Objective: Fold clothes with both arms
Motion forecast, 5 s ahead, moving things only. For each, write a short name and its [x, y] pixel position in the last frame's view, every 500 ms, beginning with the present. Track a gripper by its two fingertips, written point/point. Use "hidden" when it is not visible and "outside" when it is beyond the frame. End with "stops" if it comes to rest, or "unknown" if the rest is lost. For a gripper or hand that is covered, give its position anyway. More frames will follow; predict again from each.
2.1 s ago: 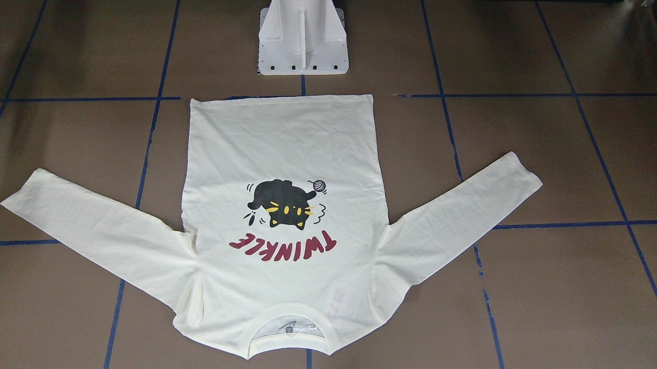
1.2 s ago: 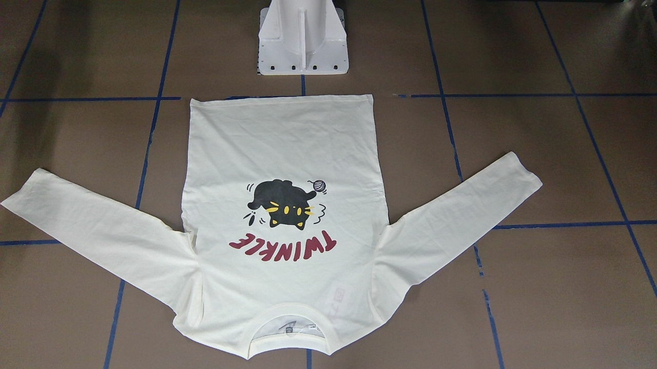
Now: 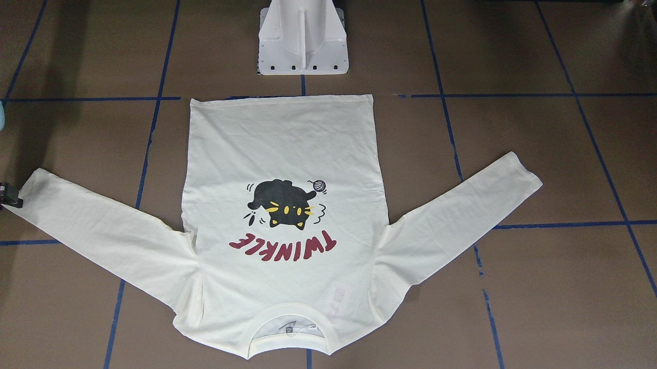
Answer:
white long-sleeved shirt with cat print: [281, 224] [284, 225] [289, 225] [297, 225] [305, 225] stops
robot's left gripper: outside outside outside outside outside outside/[643, 138] [574, 163]/[542, 155] [554, 181]/[524, 179] [550, 189]/[527, 189] [543, 188]/[526, 187] [511, 171]/[510, 171]
robot's right gripper: [21, 205]/[1, 207] [22, 205]/[21, 205] [97, 206]/[96, 206] [254, 202]/[253, 202] [370, 192]/[370, 192] [410, 193]/[400, 192] [368, 211]/[332, 206] [205, 212]/[172, 204] [157, 208]/[123, 202] [157, 208]/[123, 202] [153, 203]/[120, 198]

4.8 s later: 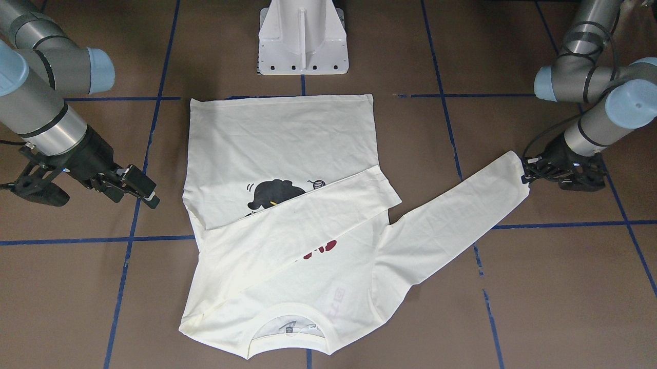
white long-sleeved shirt with cat print: [309, 224] [302, 224] [295, 225] [290, 225] stops
robot's left gripper: [525, 183]/[524, 183] [459, 152]/[458, 152] [294, 173]/[293, 173] [206, 201]/[204, 201] [231, 188]/[205, 182] [340, 155]/[308, 144] [368, 154]/[338, 143] [371, 155]/[340, 146] [372, 156]/[341, 147] [384, 146]/[355, 143] [385, 102]/[363, 106]
robot's right gripper: [156, 206]/[122, 200] [116, 197]/[82, 192] [31, 182]/outside [14, 171]/outside [71, 167]/[38, 165] [192, 140]/[166, 136] [218, 110]/[196, 103] [209, 109]/[189, 102] [196, 107]/[193, 106] [200, 100]/[200, 100] [204, 98]/[203, 98]

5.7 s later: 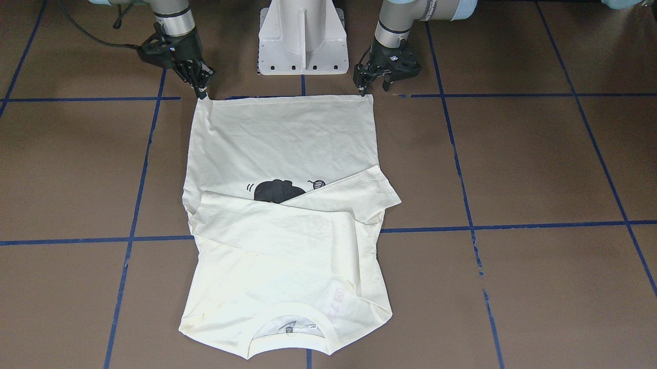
white long-sleeved shirt with cat print: [286, 225] [286, 225] [286, 225] [286, 225] [286, 225] [286, 210] [286, 183] [286, 200] [287, 217] [288, 230] [288, 232]
robot's left gripper: [382, 91]/[361, 95] [381, 93]/[360, 98] [378, 95]/[360, 99] [373, 97]/[363, 100] [365, 95]/[365, 96] [372, 70]/[372, 71] [367, 54]/[367, 54] [363, 102]/[363, 102] [378, 186]/[378, 186] [402, 237]/[401, 237] [400, 252]/[399, 252]
robot's right gripper: [203, 99]/[202, 99] [201, 99]/[201, 99] [201, 99]/[200, 99] [200, 99]/[200, 99] [201, 99]/[200, 99] [202, 71]/[201, 71] [196, 66]/[196, 66] [211, 111]/[211, 111] [199, 184]/[199, 184] [188, 257]/[188, 257] [182, 276]/[181, 276]

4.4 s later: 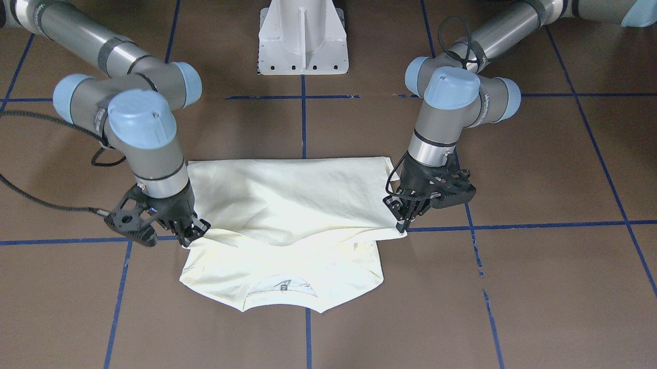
white long-sleeved shirt with cat print: [288, 230] [288, 232] [288, 234] [288, 234] [288, 234] [288, 234] [288, 234] [288, 233] [285, 223] [272, 192] [251, 150]
robot's left gripper: [401, 233]/[401, 233] [400, 250]/[399, 250] [403, 258]/[403, 258] [408, 258]/[401, 260] [408, 258]/[400, 260] [409, 258]/[401, 260] [408, 257]/[401, 259] [408, 257]/[400, 259] [408, 257]/[401, 259] [398, 252]/[391, 253] [367, 211]/[359, 212]
robot's right gripper: [188, 250]/[187, 249] [183, 275]/[182, 275] [176, 275]/[175, 275] [192, 279]/[175, 271] [216, 229]/[196, 221] [200, 191]/[182, 183] [196, 185]/[179, 176] [199, 181]/[185, 172] [197, 172]/[196, 172] [207, 103]/[206, 103] [228, 42]/[216, 38]

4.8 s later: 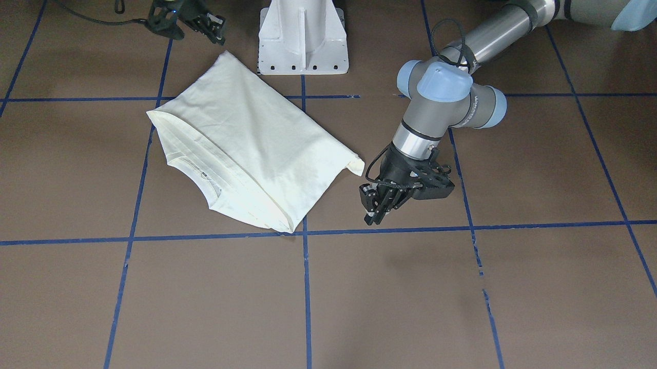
white long-sleeved shirt with cat print: [251, 150] [251, 150] [251, 150] [251, 150] [251, 150] [258, 157] [282, 184] [306, 211] [312, 218] stops
robot's left gripper: [376, 227]/[368, 227] [346, 168]/[338, 169] [344, 149]/[336, 152] [352, 152]/[343, 155] [357, 157]/[349, 160] [358, 164]/[356, 165] [378, 191]/[376, 192] [387, 282]/[386, 282] [382, 285]/[373, 288] [397, 229]/[389, 230] [399, 224]/[391, 225]
robot's right gripper: [222, 44]/[219, 43] [223, 64]/[200, 56] [203, 100]/[179, 89] [202, 103]/[178, 92] [201, 103]/[178, 93] [201, 104]/[177, 93] [201, 104]/[177, 93] [202, 106]/[178, 95] [238, 127]/[213, 116] [277, 137]/[245, 130] [288, 138]/[254, 137]

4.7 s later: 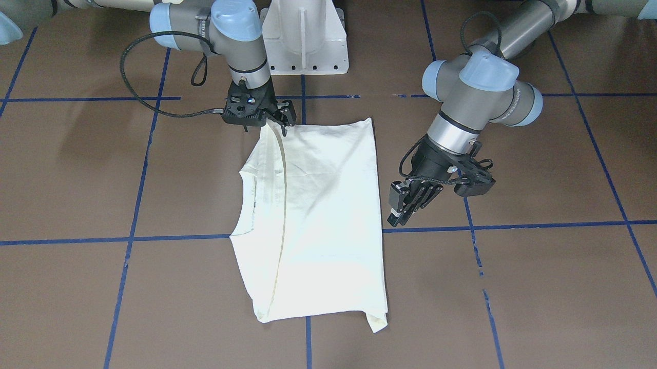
robot's left gripper: [399, 225]/[390, 226] [399, 224]/[390, 225] [399, 224]/[391, 225] [398, 221]/[390, 222] [401, 219]/[393, 220] [403, 219]/[396, 220] [403, 219]/[396, 220] [403, 219]/[396, 220] [405, 218]/[397, 219] [406, 217]/[399, 218] [396, 193]/[389, 194]
robot's right gripper: [284, 135]/[250, 131] [285, 140]/[251, 141] [252, 139]/[218, 139] [255, 129]/[221, 129] [283, 138]/[255, 129] [287, 138]/[270, 129] [283, 138]/[266, 128] [281, 139]/[265, 130] [275, 137]/[269, 134] [274, 134]/[272, 133] [261, 124]/[260, 123]

